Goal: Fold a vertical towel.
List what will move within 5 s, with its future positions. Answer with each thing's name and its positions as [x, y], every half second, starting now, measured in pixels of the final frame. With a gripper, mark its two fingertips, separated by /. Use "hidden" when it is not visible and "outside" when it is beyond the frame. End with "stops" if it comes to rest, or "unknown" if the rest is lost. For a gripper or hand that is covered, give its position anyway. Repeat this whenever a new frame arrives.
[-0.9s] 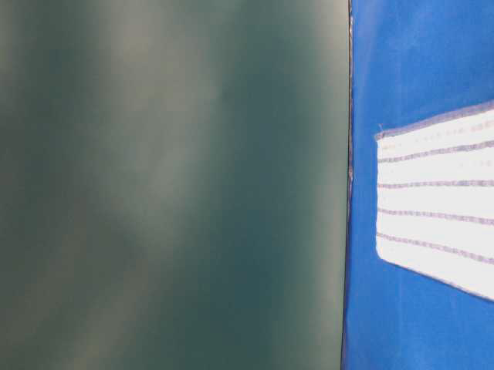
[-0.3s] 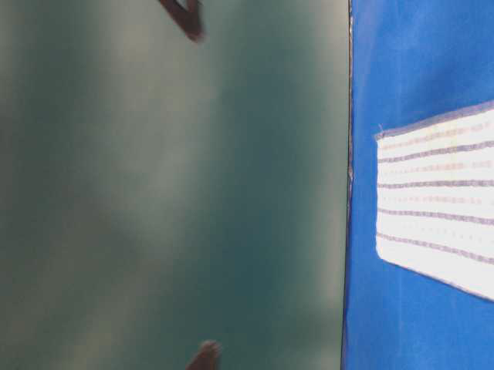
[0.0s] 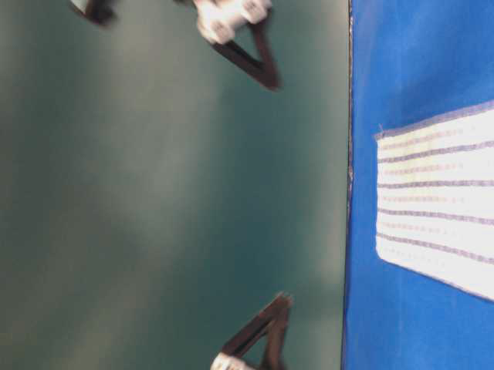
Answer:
white striped towel: [442, 199] [442, 199] [442, 199] [442, 199] [428, 198] [410, 196] [401, 197] [421, 198] [457, 200] [465, 202] [465, 203]
left gripper: [282, 294]/[289, 298] [358, 250]/[364, 253] [385, 229]/[392, 248] [381, 235]/[387, 243] [333, 227]/[338, 230] [303, 229]/[308, 232] [304, 248]/[310, 250] [363, 270]/[372, 273] [450, 287]/[461, 291] [474, 289]/[488, 310] [479, 295]/[492, 335]
right gripper: [272, 89]/[279, 86] [351, 133]/[357, 129] [381, 152]/[386, 141] [379, 151]/[385, 144] [335, 151]/[341, 147] [297, 147]/[303, 143] [292, 135]/[298, 131] [343, 122]/[350, 116] [418, 112]/[427, 105] [446, 110]/[467, 100] [464, 107]/[492, 94]

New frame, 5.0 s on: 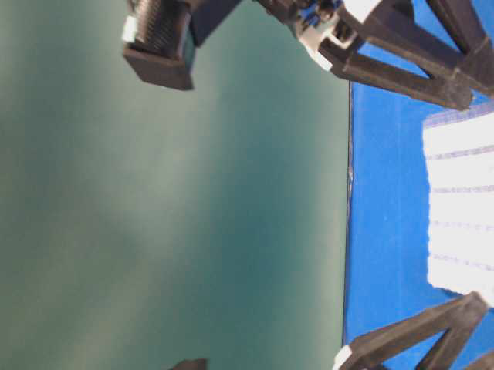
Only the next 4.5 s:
left gripper: [479, 297]/[492, 336] [215, 342]/[231, 351] outside outside outside outside outside outside outside outside
right gripper: [465, 106]/[492, 93] [244, 95]/[253, 67] outside outside outside outside outside outside outside outside

